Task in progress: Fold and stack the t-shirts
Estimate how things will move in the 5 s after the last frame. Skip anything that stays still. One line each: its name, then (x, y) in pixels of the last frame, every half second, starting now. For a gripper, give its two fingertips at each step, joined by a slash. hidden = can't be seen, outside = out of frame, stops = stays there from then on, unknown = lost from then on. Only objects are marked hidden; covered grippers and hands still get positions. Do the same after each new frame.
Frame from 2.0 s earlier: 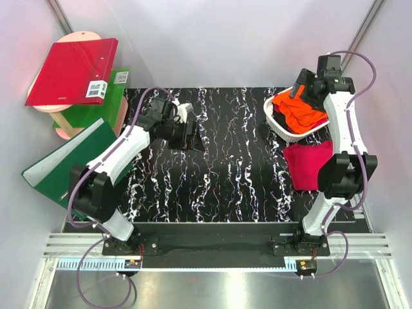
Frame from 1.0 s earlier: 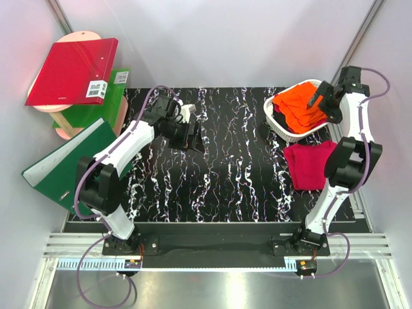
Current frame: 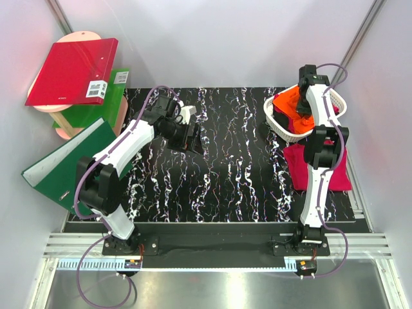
robot's right gripper: (306, 119)/(306, 119) (296, 116)/(314, 120) (295, 109)/(315, 114) (300, 104)/(321, 109) (306, 116)/(307, 116) (313, 101)/(313, 101) (301, 104)/(322, 108) (298, 111)/(319, 115) (299, 120)/(308, 121) (300, 118)/(311, 120) (306, 116)/(306, 116)

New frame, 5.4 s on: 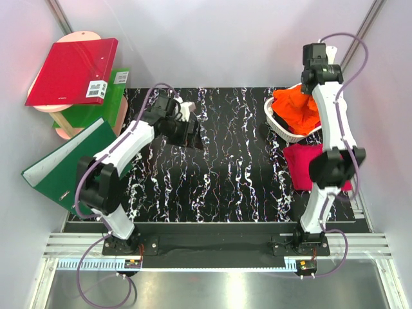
orange t-shirt: (298, 109) (276, 118) (239, 119) (198, 150) (229, 167) (237, 145) (239, 138) stops
robot's left gripper: (185, 145)/(202, 148) (154, 129)/(173, 124) (155, 130)/(174, 124) (150, 128)/(170, 121) (148, 119)/(168, 112) (160, 121)/(179, 115) (198, 144)/(214, 143) (207, 149)/(220, 146) (215, 154)/(223, 153) (217, 155)/(217, 155) (202, 135)/(218, 133)
robot's right gripper: (315, 94)/(315, 94) (277, 104)/(277, 104) (226, 97)/(226, 97) (214, 113)/(214, 113) (237, 143)/(237, 143) (248, 108)/(263, 106) (254, 115)/(274, 112) (265, 97)/(289, 98) (265, 105)/(288, 106) (263, 107)/(286, 107) (259, 110)/(282, 110)

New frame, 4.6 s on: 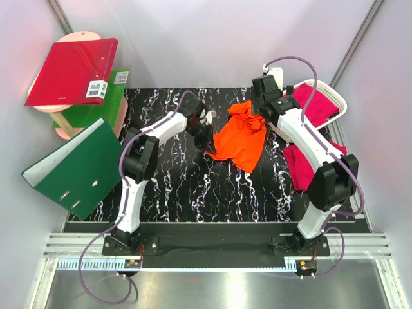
orange t-shirt: (239, 138) (239, 138) (239, 138) (239, 138) (235, 137) (191, 137) stops
robot's left gripper: (215, 152)/(215, 152) (205, 141)/(220, 138) (216, 150)/(226, 148) (220, 154)/(221, 154) (210, 135)/(210, 135) (170, 111)/(170, 111) (167, 150)/(167, 150) (162, 151)/(162, 151) stops
robot's right gripper: (262, 108)/(285, 108) (259, 110)/(282, 110) (260, 111)/(282, 111) (260, 112)/(282, 112) (256, 115)/(278, 115) (235, 135)/(254, 135) (204, 116)/(218, 120) (183, 144)/(199, 142) (201, 138)/(218, 132) (195, 140)/(212, 135) (186, 137)/(202, 133)

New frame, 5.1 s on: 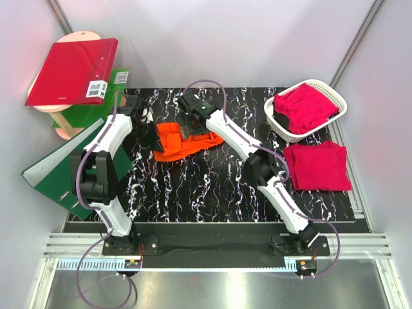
orange t-shirt: (189, 138) (190, 138) (191, 134) (193, 126) (195, 140) (152, 164) stops
robot's left gripper: (163, 151)/(163, 151) (163, 151)/(163, 151) (162, 133)/(162, 133) (141, 107)/(141, 107) (120, 102)/(120, 102) (132, 137)/(132, 137) (123, 149)/(123, 149) (121, 145)/(121, 145) (124, 148)/(124, 148) (127, 147)/(127, 147) (129, 143)/(129, 143)
robot's right gripper: (187, 138)/(202, 134) (199, 136)/(199, 136) (216, 95)/(216, 95) (267, 83)/(267, 83) (277, 107)/(297, 110) (236, 110)/(258, 111) (186, 142)/(202, 141) (183, 144)/(200, 142) (177, 136)/(193, 136) (186, 136)/(188, 136) (191, 128)/(191, 128)

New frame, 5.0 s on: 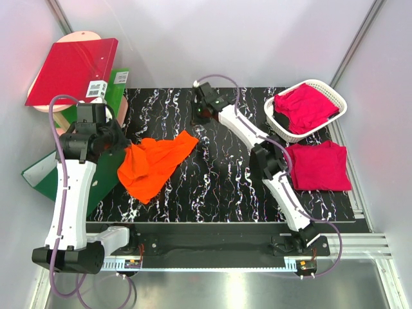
orange t-shirt: (152, 165) (152, 165) (152, 165) (151, 166) (167, 151) (188, 142) (203, 145) (218, 149) (212, 148) (201, 76) (209, 111)
robot's left gripper: (129, 142)/(129, 142) (133, 142)/(133, 142) (133, 143)/(133, 143) (134, 143)/(134, 143) (136, 137)/(136, 137) (138, 101)/(138, 101) (121, 101)/(121, 101) (79, 94)/(79, 94) (130, 79)/(130, 79) (107, 29)/(107, 29) (89, 71)/(89, 71)
robot's right gripper: (191, 125)/(191, 125) (181, 126)/(194, 126) (179, 133)/(193, 134) (177, 143)/(177, 143) (191, 129)/(191, 129) (266, 61)/(266, 61) (294, 98)/(294, 98) (328, 97)/(328, 97) (282, 100)/(282, 100) (290, 45)/(290, 45) (326, 71)/(326, 71)

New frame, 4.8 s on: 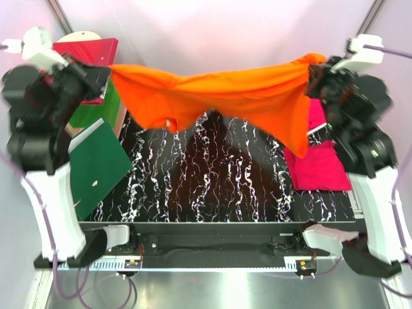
orange t-shirt: (218, 98) (191, 140) (209, 174) (212, 165) (215, 156) (216, 159) (216, 165) (217, 168) stops
robot's left gripper: (106, 66)/(106, 66) (34, 73)/(34, 73) (142, 92)/(142, 92) (157, 95)/(157, 95) (154, 95)/(154, 95) (164, 112)/(164, 112) (163, 139)/(163, 139) (157, 156)/(157, 156) (147, 170)/(164, 163) (146, 156)/(166, 148) (154, 152)/(170, 146)
robot's right gripper: (313, 64)/(313, 64) (338, 80)/(338, 80) (258, 110)/(258, 110) (245, 119)/(245, 119) (263, 103)/(263, 103) (265, 122)/(265, 122) (266, 125)/(266, 125) (269, 142)/(269, 142) (265, 155)/(279, 155) (264, 137)/(283, 138) (260, 140)/(277, 140)

